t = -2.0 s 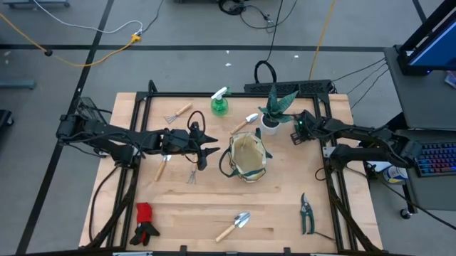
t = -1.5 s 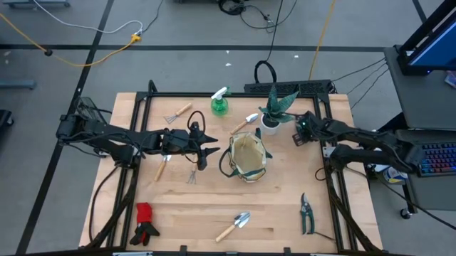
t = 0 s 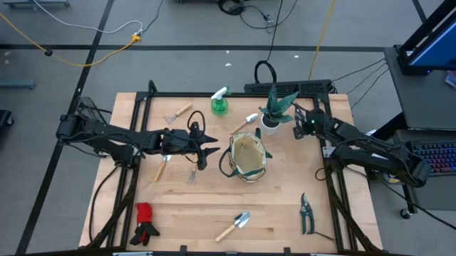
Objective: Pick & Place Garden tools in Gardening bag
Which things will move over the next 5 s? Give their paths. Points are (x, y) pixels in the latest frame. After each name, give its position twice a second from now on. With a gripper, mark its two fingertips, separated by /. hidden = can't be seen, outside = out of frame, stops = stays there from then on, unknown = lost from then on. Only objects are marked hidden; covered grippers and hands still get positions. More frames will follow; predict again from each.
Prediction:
teal pruning shears: (298, 115) (296, 109) (296, 104) (298, 98) (299, 92) (297, 88) (291, 93) (284, 107) (278, 116) (270, 123) (261, 129)
robot's right gripper: (303, 122)/(305, 121) (299, 113)/(301, 112) (298, 109)/(300, 108) (301, 103)/(303, 102) (301, 95)/(304, 94) (298, 91)/(300, 90) (291, 97)/(293, 95) (284, 110)/(285, 108) (278, 120)/(279, 118) (267, 129)/(267, 127) (257, 133)/(258, 131)

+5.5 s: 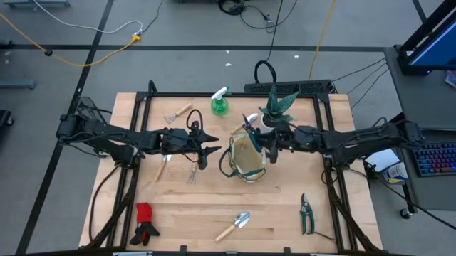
teal pruning shears: (252, 134) (249, 144) (251, 150) (254, 151) (255, 152) (254, 153) (253, 154) (251, 155) (247, 159) stops
robot's left gripper: (220, 140)/(221, 147) (220, 140)/(221, 147) (218, 134)/(221, 142) (218, 134)/(221, 142) (219, 133)/(222, 140) (219, 124)/(222, 130) (232, 138)/(232, 147) (244, 144)/(240, 154) (239, 151)/(239, 151) (238, 152)/(238, 152) (237, 154)/(237, 155)
robot's right gripper: (255, 138)/(256, 137) (252, 149)/(253, 147) (255, 156)/(256, 154) (259, 155)/(260, 154) (261, 152)/(262, 151) (260, 154)/(261, 152) (257, 155)/(257, 153) (255, 154)/(256, 152) (254, 155)/(255, 152) (250, 156)/(251, 151) (250, 156)/(251, 150)

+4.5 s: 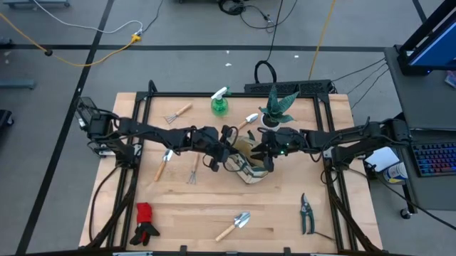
robot's left gripper: (238, 152)/(238, 152) (237, 154)/(237, 155) (237, 155)/(237, 156) (238, 153)/(236, 161) (231, 148)/(230, 160) (223, 138)/(224, 149) (210, 126)/(213, 136) (196, 115)/(200, 123) (185, 109)/(191, 115) stops

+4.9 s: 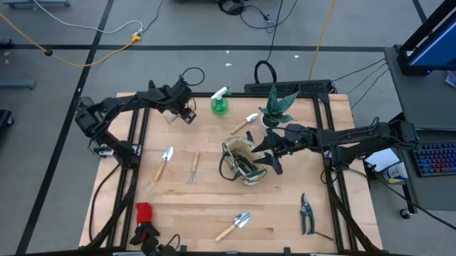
wooden-handled hand rake: (178, 113) (178, 113) (178, 113) (179, 113) (179, 113) (181, 113) (184, 114) (191, 116) (200, 119) (209, 123) (215, 128)
robot's left gripper: (182, 108)/(188, 113) (177, 106)/(184, 111) (174, 111)/(180, 116) (176, 110)/(182, 114) (180, 112)/(184, 114) (181, 112)/(183, 114) (186, 112)/(188, 113) (194, 112)/(196, 114) (205, 116)/(206, 119) (212, 122)/(214, 125) (221, 126)/(222, 129)

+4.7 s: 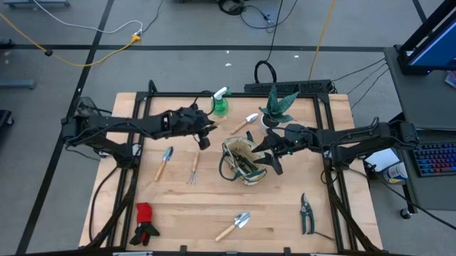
wooden-handled hand rake: (213, 125) (217, 129) (221, 134) (223, 137) (227, 142) (232, 148) (238, 155) (240, 157) (241, 158) (237, 156) (235, 156)
robot's left gripper: (216, 123)/(217, 127) (223, 127)/(224, 130) (227, 130)/(228, 134) (229, 134)/(230, 138) (231, 134)/(232, 138) (241, 141)/(241, 145) (246, 154)/(245, 158) (243, 154)/(243, 158) (246, 158)/(245, 161) (239, 153)/(238, 156) (238, 156)/(236, 159)

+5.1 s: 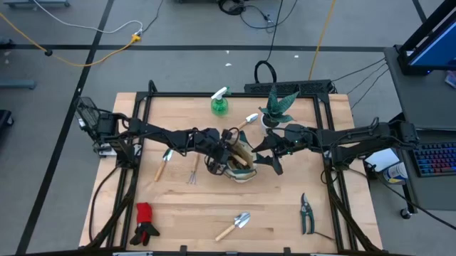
robot's left gripper: (238, 154)/(235, 158) (238, 151)/(235, 159) (239, 151)/(236, 159) (240, 147)/(238, 156) (235, 141)/(235, 151) (230, 137)/(231, 146) (214, 142)/(216, 151) (197, 151)/(201, 158) (190, 153)/(196, 159) (192, 156)/(198, 160) (194, 158)/(200, 162)
robot's right gripper: (253, 161)/(252, 152) (253, 161)/(252, 152) (253, 161)/(252, 152) (254, 164)/(253, 155) (257, 169)/(254, 159) (264, 168)/(260, 157) (266, 169)/(263, 159) stops

